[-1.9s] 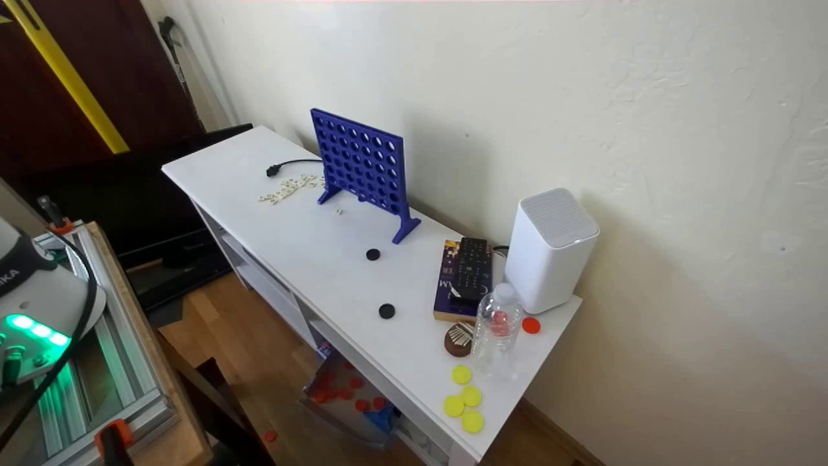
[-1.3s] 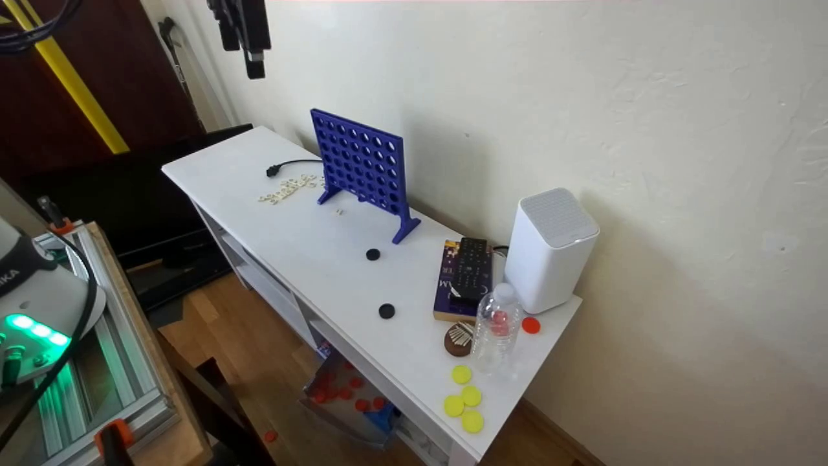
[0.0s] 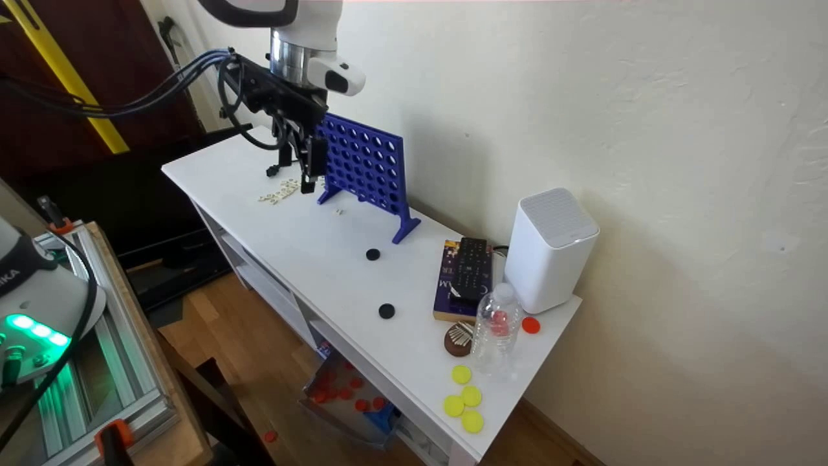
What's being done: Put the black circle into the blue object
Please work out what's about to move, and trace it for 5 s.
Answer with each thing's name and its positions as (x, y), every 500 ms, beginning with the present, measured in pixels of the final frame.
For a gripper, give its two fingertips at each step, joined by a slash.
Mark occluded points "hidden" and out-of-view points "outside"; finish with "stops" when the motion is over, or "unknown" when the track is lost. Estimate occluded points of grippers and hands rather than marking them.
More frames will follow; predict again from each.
gripper: (306, 191)/(286, 167) (339, 225)/(317, 207) (371, 241)/(344, 225) (380, 253)/(353, 237) (383, 254)/(357, 238) (383, 256)/(363, 243) (385, 259)/(360, 243) (382, 257)/(365, 248) stops

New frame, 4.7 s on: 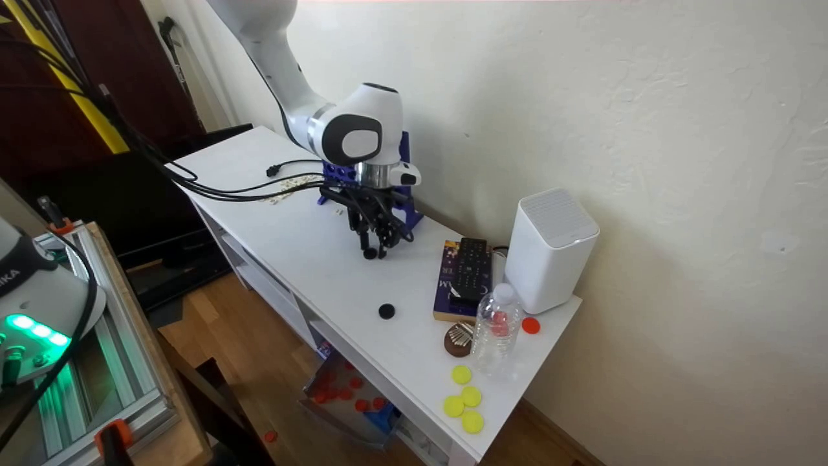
black disc: (370, 254) (369, 252) (367, 251) (366, 239) (366, 207) (366, 175) (370, 156) (374, 148) (378, 147) (387, 144) (390, 135)
gripper: (382, 258)/(365, 250) (379, 257)/(368, 252) (377, 256)/(366, 251) (370, 246)/(359, 240) (370, 213)/(360, 208) (370, 173)/(359, 168) (377, 144)/(366, 141) (378, 145)/(367, 141) (383, 145)/(372, 142) (391, 145)/(377, 144) (394, 134)/(379, 131)

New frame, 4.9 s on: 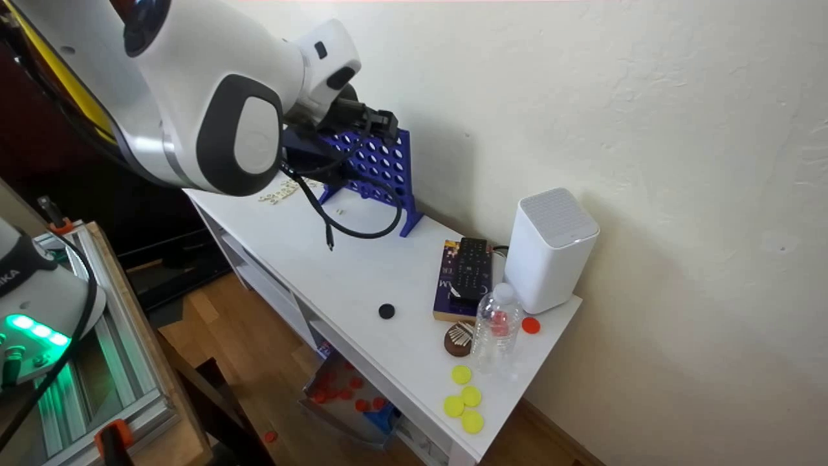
black disc: (391, 137) (384, 119) (379, 115) (384, 118) (388, 120) (393, 122) stops
gripper: (394, 136)/(379, 133) (388, 118)/(374, 115) (384, 114)/(369, 111) (388, 116)/(373, 114) (392, 117)/(378, 115) (398, 119)/(383, 116) stops

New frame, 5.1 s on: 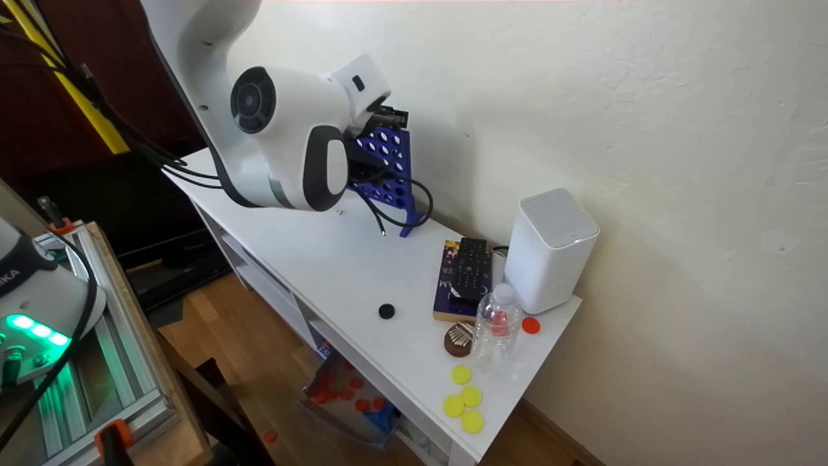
black disc: (399, 126) (400, 126) (401, 126) (402, 127) (401, 127) (398, 131) (397, 134) (397, 138) (395, 174) (393, 203) (393, 203)
gripper: (401, 120)/(387, 117) (403, 120)/(389, 117) (404, 120)/(390, 118) (404, 121)/(390, 118) (403, 121)/(389, 118) (401, 128)/(387, 125) (401, 131)/(387, 128) (402, 131)/(386, 128) (407, 134)/(372, 127) (401, 122)/(362, 113) (408, 120)/(369, 108)

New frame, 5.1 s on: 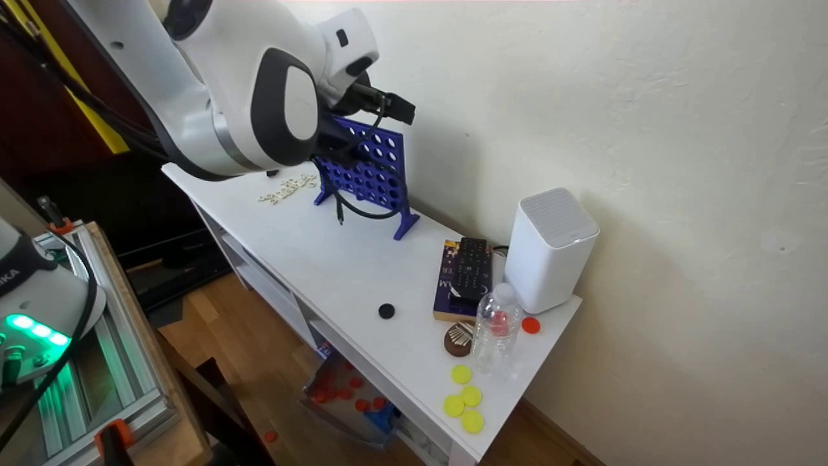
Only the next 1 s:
gripper: (408, 121)/(369, 109) (390, 148)/(353, 136) (355, 204)/(320, 188)

